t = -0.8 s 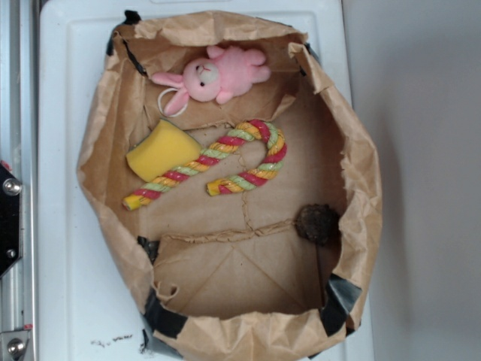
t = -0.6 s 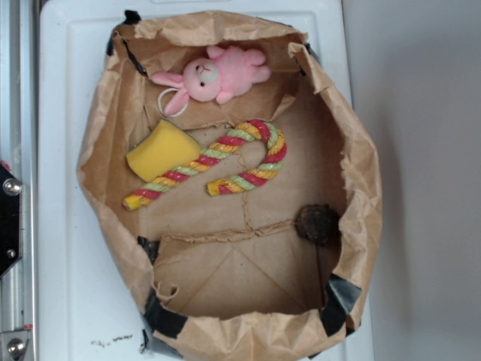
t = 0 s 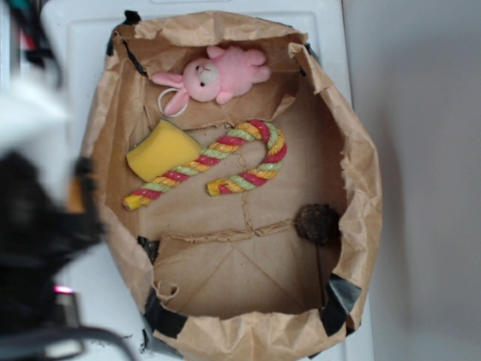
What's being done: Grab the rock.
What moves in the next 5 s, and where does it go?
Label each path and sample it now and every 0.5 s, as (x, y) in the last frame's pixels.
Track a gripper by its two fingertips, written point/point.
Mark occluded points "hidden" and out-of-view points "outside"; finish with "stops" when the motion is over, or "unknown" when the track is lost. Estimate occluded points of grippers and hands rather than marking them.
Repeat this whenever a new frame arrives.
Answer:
black robot gripper: (15, 259)/(71, 252) (173, 251)/(232, 244) (254, 223)/(316, 215) (242, 175)/(301, 166) (255, 193)/(313, 183) (268, 211)/(324, 200) (282, 229)/(336, 217) (289, 229)/(341, 217) (294, 229)/(343, 217) (296, 227)/(340, 220) (299, 225)/(336, 222)

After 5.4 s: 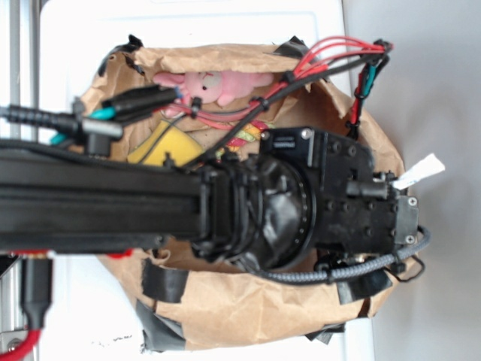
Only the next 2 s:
black robot gripper: (301, 223)/(334, 223) (296, 221)/(332, 221) (275, 200)/(316, 199) (244, 180)/(286, 178) (219, 180)/(262, 178)

